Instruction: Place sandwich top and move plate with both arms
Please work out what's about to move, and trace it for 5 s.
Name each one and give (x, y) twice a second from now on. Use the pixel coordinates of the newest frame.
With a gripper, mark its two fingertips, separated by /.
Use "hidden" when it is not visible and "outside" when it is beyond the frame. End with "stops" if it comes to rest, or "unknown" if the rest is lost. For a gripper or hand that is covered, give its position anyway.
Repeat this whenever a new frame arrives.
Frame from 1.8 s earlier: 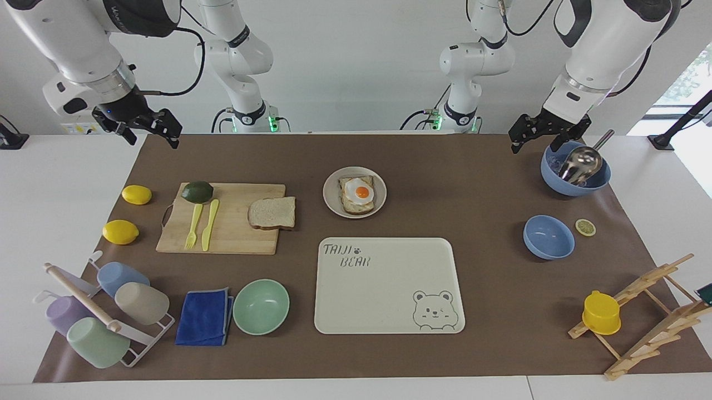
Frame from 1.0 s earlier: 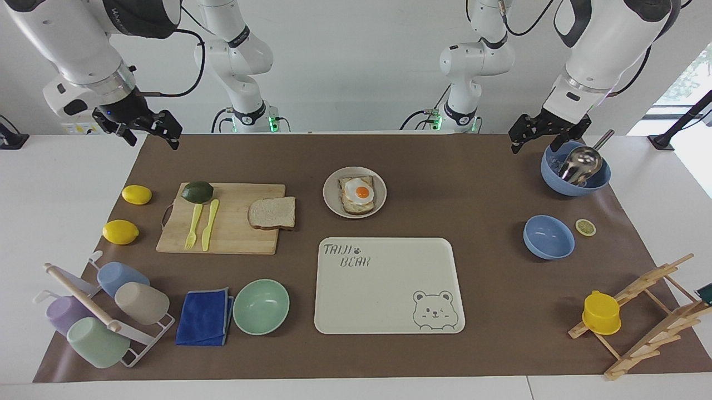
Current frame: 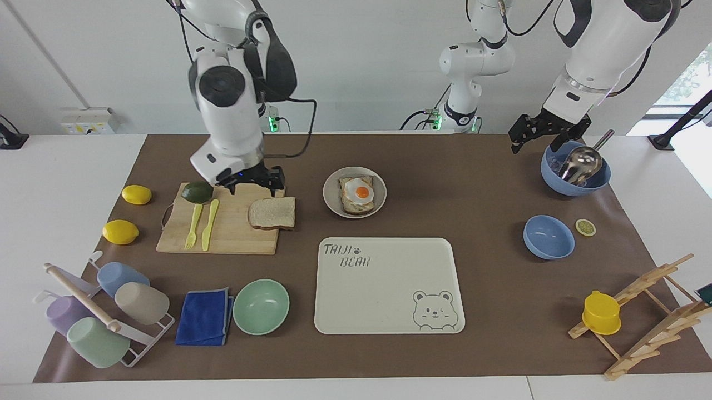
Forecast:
plain bread slice: (271, 212) (271, 212) (271, 212) (271, 212) (271, 212) (270, 213) (287, 211) (329, 199) (348, 196) stops
robot's right gripper: (236, 192)/(273, 195) (276, 208)/(306, 217) (278, 209)/(305, 217) (275, 203)/(301, 210) (273, 202)/(294, 208) (280, 202)/(290, 204) (293, 197)/(297, 197) (337, 181)/(340, 181) (362, 177)/(364, 177) (362, 180)/(366, 181) (345, 173)/(370, 175)

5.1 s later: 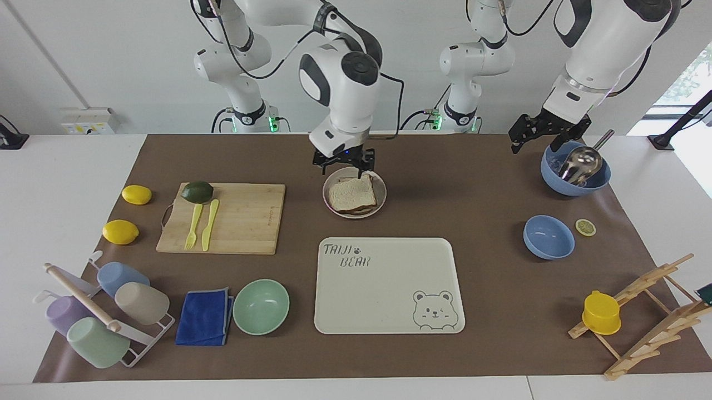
robot's left gripper: (517, 150)/(553, 148) (517, 150)/(553, 148) (509, 154)/(544, 152) (437, 170)/(469, 169) (405, 180)/(434, 180) (391, 182)/(417, 183) (383, 188)/(402, 189) (378, 189)/(394, 189) (380, 190)/(389, 190) stops
robot's right gripper: (325, 172)/(357, 176) (258, 156)/(294, 165) (165, 153)/(204, 158) (150, 151)/(188, 156) (143, 151)/(182, 155) (134, 151)/(173, 155) stops

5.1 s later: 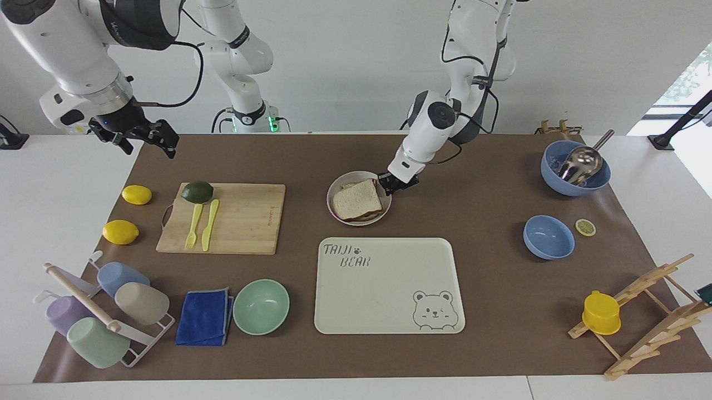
plain bread slice: (357, 200) (366, 213) (383, 256) (390, 278) stops
round beige plate: (359, 198) (368, 210) (382, 252) (389, 274) stops
bread slice with fried egg: (362, 201) (371, 213) (385, 254) (391, 277) stops
robot's left gripper: (388, 193)/(389, 193) (400, 201)/(401, 201) (416, 241)/(417, 241) (424, 265)/(426, 265) (423, 266)/(424, 266) (422, 268)/(437, 267) (449, 255)/(477, 253) (480, 221)/(513, 219) (511, 175)/(546, 170) (505, 149)/(540, 146) (507, 150)/(542, 147)

